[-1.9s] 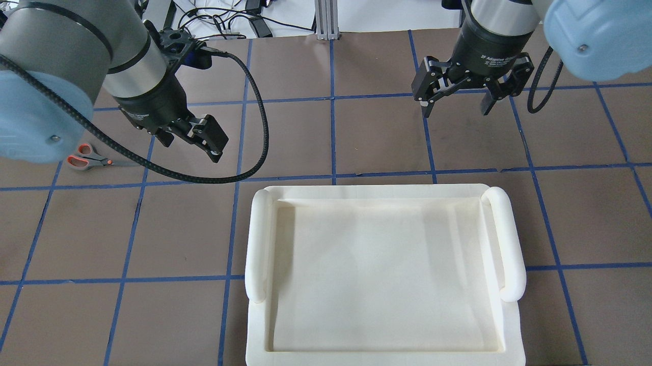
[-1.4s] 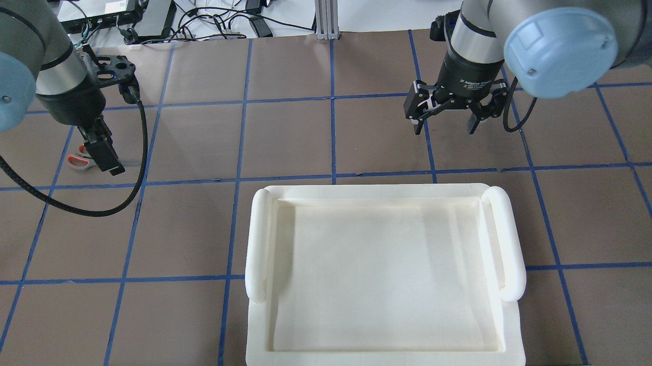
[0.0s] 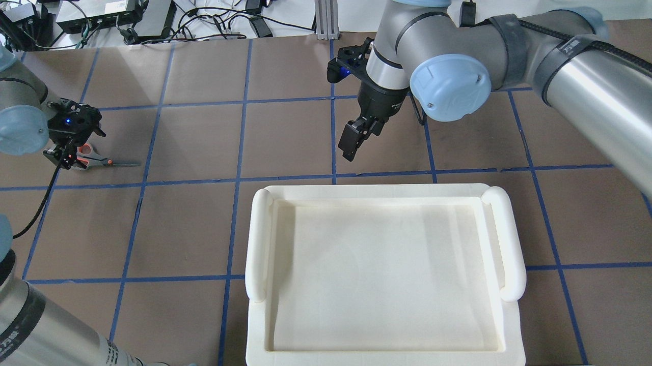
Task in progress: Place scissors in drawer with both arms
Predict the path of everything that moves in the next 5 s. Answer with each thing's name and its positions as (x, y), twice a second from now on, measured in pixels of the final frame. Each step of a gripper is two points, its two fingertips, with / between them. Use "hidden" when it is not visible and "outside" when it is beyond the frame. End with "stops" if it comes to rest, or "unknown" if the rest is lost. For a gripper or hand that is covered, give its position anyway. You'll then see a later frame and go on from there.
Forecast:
orange-handled scissors: (98, 160) (98, 160) (98, 160) (98, 160) (98, 160) (97, 158) (93, 154) (92, 152) (94, 150) (96, 149) (104, 145)
robot's left gripper: (104, 139)/(87, 168) (105, 149)/(91, 177) (107, 153)/(93, 181) (110, 152)/(99, 177) (111, 156)/(102, 174) (107, 159)/(102, 169) (103, 153)/(98, 163) (103, 153)/(98, 162) (104, 152)/(98, 162) (108, 148)/(102, 158) (115, 145)/(108, 155)
robot's right gripper: (349, 157)/(375, 134) (347, 156)/(375, 133) (341, 169)/(371, 145) (350, 175)/(372, 147) (358, 176)/(369, 147) (364, 176)/(364, 150) (372, 191)/(368, 165) (371, 198)/(368, 173) (371, 201)/(368, 177) (371, 204)/(368, 180) (370, 208)/(367, 185)

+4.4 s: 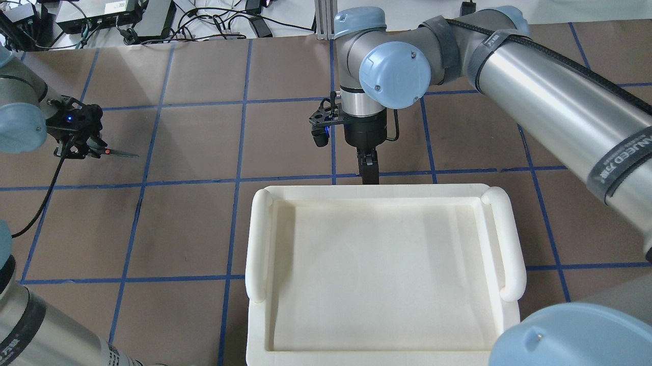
orange-handled scissors: (95, 149) (103, 146) (113, 146) (126, 142) (138, 141) (155, 141) (166, 141) (168, 140) (172, 139) (213, 144) (265, 156)
wooden drawer with white handle: hidden hidden hidden hidden (366, 232) (363, 214) (363, 192) (362, 179) stops
robot's left gripper: (106, 149)/(100, 159) (114, 144)/(108, 154) (122, 146)/(115, 156) (134, 141)/(127, 152) (145, 140)/(137, 152) (164, 139)/(157, 151) (172, 139)/(165, 151) (173, 139)/(166, 151) (176, 138)/(170, 150) (212, 140)/(209, 153) (273, 153)/(274, 166)
robot's right gripper: (371, 203)/(368, 179) (370, 208)/(367, 185) (369, 205)/(367, 191) (367, 198)/(366, 187) (365, 186)/(363, 175) (362, 168)/(361, 158) (363, 146)/(361, 136) (360, 134)/(358, 123) (360, 125)/(358, 108) (390, 85)/(399, 55) (445, 81)/(477, 56)

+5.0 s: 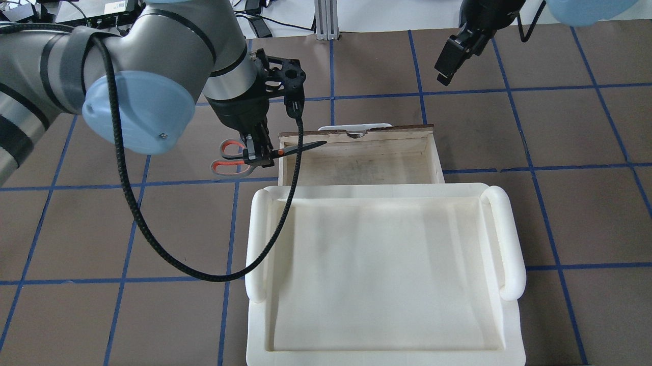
orange-handled scissors: (262, 156) (313, 160) (332, 166) (335, 171) (338, 175) (339, 178) stops
robot's left gripper: (270, 152)/(271, 166) (320, 156)/(322, 170) (339, 164)/(340, 177) (341, 170)/(342, 182) (342, 174)/(343, 186) (342, 179)/(343, 191) (343, 179)/(344, 195) (340, 163)/(342, 190) (306, 127)/(316, 156) (239, 116)/(269, 143) (181, 131)/(226, 146)
robot's right gripper: (444, 81)/(475, 54) (450, 89)/(500, 82) (442, 92)/(493, 87) (441, 92)/(492, 88) stops

